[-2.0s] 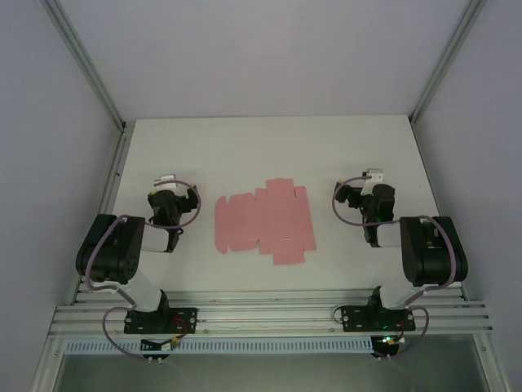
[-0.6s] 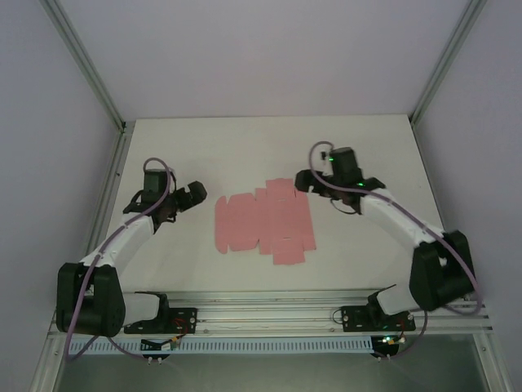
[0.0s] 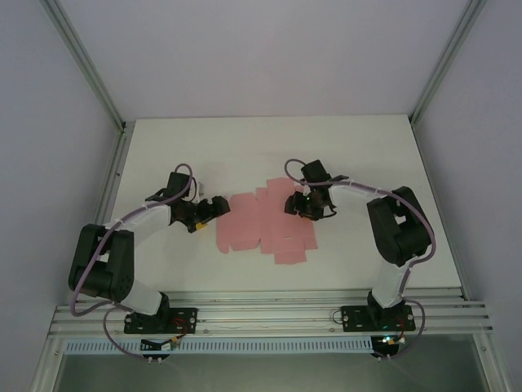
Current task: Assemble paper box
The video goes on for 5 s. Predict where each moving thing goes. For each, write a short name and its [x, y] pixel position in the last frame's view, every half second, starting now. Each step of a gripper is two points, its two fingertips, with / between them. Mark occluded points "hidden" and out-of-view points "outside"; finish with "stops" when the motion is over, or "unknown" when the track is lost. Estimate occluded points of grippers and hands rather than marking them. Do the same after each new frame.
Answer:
pink paper box blank: [268, 221] [267, 218] [267, 218] [267, 218] [267, 218] [268, 217] [270, 213] [272, 209] [273, 203] [274, 197] [276, 189]
robot's left gripper: [208, 220]/[229, 211] [217, 223]/[237, 215] [220, 219]/[244, 217] [207, 229]/[233, 222] [213, 231]/[234, 224] [218, 229]/[236, 223] [231, 218]/[244, 213] [233, 204]/[241, 200] [235, 197]/[240, 194] [235, 197]/[235, 197] [237, 186]/[237, 186]
robot's right gripper: [292, 211]/[305, 214] [293, 209]/[305, 213] [293, 209]/[305, 213] [293, 209]/[305, 214] [293, 209]/[305, 214] [293, 209]/[305, 214] [293, 209]/[304, 213] [294, 207]/[305, 212] [294, 207]/[305, 211] [305, 204]/[323, 210] [317, 203]/[328, 211]

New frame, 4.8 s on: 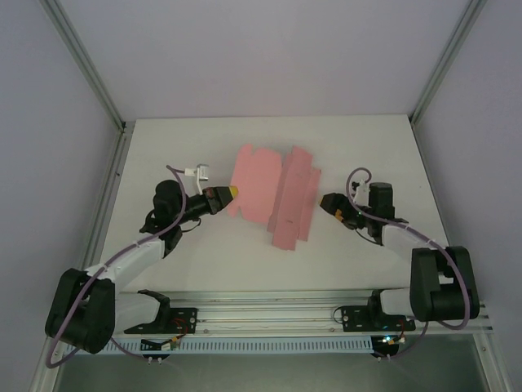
pink paper box blank: [275, 193] [278, 184] [280, 176] [279, 177] [278, 198] [276, 219] [279, 230] [275, 222] stops
robot's left gripper: [237, 189]/[237, 189] [239, 185]/[239, 185] [230, 179]/[230, 179] [227, 177]/[227, 177] [193, 181]/[216, 177] [183, 167]/[210, 164] [220, 165]/[236, 173] [239, 175]/[245, 187] [247, 173]/[253, 184] [247, 178]/[251, 189] [260, 176]/[262, 180]
robot's right gripper: [321, 201]/[334, 211] [315, 192]/[321, 196] [320, 184]/[322, 184] [320, 191]/[321, 190] [325, 179]/[325, 179] [308, 190]/[308, 190] [306, 190]/[305, 190] [303, 184]/[303, 184] stops

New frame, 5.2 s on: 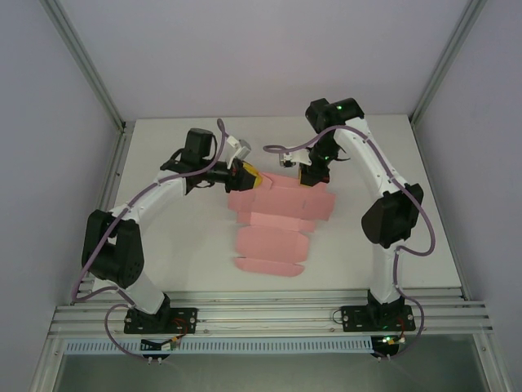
pink paper box blank: [277, 220] [274, 221] [277, 212] [276, 208] [275, 206] [276, 205] [278, 204] [279, 204] [277, 202] [276, 192] [276, 191]
robot's left gripper: [262, 176]/[263, 180] [241, 161]/[258, 179] [187, 174]/[215, 177] [221, 194]/[237, 199] [241, 197]/[249, 203] [248, 193]/[252, 195] [242, 189]/[254, 193] [239, 189]/[259, 194] [199, 188]/[227, 189] [172, 198]/[198, 189] [178, 181]/[203, 172]
robot's right gripper: [304, 185]/[304, 185] [304, 186]/[304, 186] [314, 183]/[314, 183] [313, 182]/[313, 182] [312, 182]/[312, 182] [312, 184]/[312, 184] [311, 184]/[311, 184] [312, 186]/[312, 186] [308, 170]/[308, 170] [294, 161]/[294, 161] [288, 161]/[288, 161]

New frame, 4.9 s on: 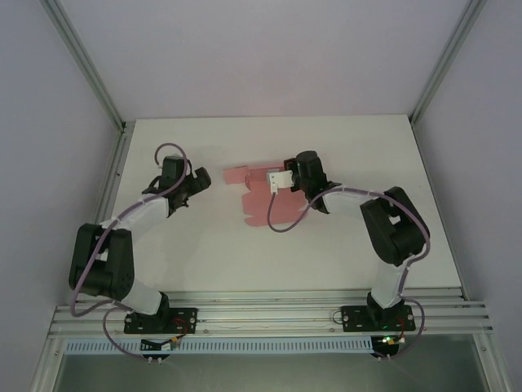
robot's left gripper: [177, 185]/[203, 176] [190, 170]/[213, 163] [217, 177]/[232, 175] [243, 185]/[253, 187] [248, 185]/[258, 188] [249, 182]/[260, 184] [250, 183]/[253, 183] [248, 184]/[248, 184] [239, 188]/[240, 188] stops

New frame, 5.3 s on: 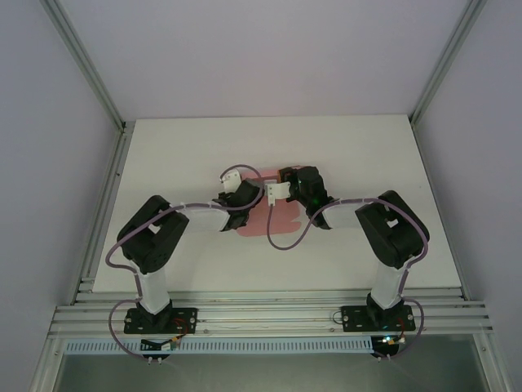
pink paper box blank: [271, 200] [271, 199] [275, 201] [281, 202] [286, 204] [285, 208] [283, 210] [280, 208] [272, 206] [273, 213] [274, 214]
robot's left gripper: [229, 192]/[243, 189] [234, 189]/[247, 187] [246, 182]/[246, 182] [238, 179]/[239, 179] [263, 179]/[263, 179] [270, 179]/[270, 180] [273, 176]/[273, 176] [266, 178]/[266, 178] [246, 182]/[246, 182] [249, 188]/[250, 188] [252, 190]/[252, 190]
robot's right gripper: [285, 169]/[285, 169] [287, 169]/[287, 169] [288, 171]/[288, 170] [297, 152]/[317, 124] [329, 128]/[354, 123] [279, 169]/[294, 158] [279, 173]/[289, 159] [280, 170]/[297, 156] [309, 148]/[328, 120] [294, 197]/[295, 164] [284, 204]/[285, 172]

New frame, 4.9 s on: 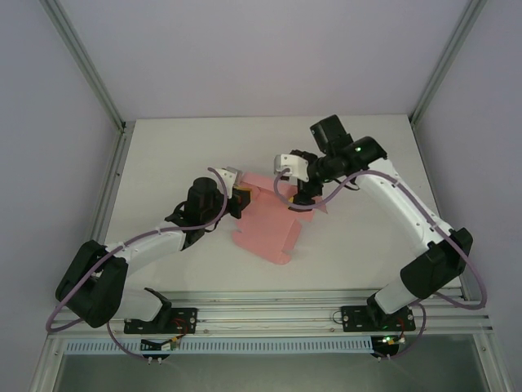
pink paper box blank: [275, 214] [272, 213] [267, 196] [261, 177] [258, 174] [257, 176] [258, 175] [260, 173] [262, 177] [263, 183] [264, 188]
robot's left gripper: [251, 189]/[251, 189] [251, 191]/[251, 191] [240, 179]/[240, 179] [231, 165]/[231, 165] [233, 164]/[233, 164] [233, 164]/[233, 164] [233, 164]/[233, 164] [234, 163]/[234, 163] [239, 168]/[240, 168] [240, 167]/[240, 167] [243, 170]/[243, 170]
robot's right gripper: [290, 201]/[291, 169] [276, 196]/[280, 163] [297, 165]/[323, 133] [334, 167]/[358, 177] [292, 151]/[298, 161] [283, 157]/[291, 163] [289, 156]/[302, 163] [289, 159]/[300, 163] [276, 161]/[288, 163] [271, 171]/[293, 169] [322, 161]/[348, 156]

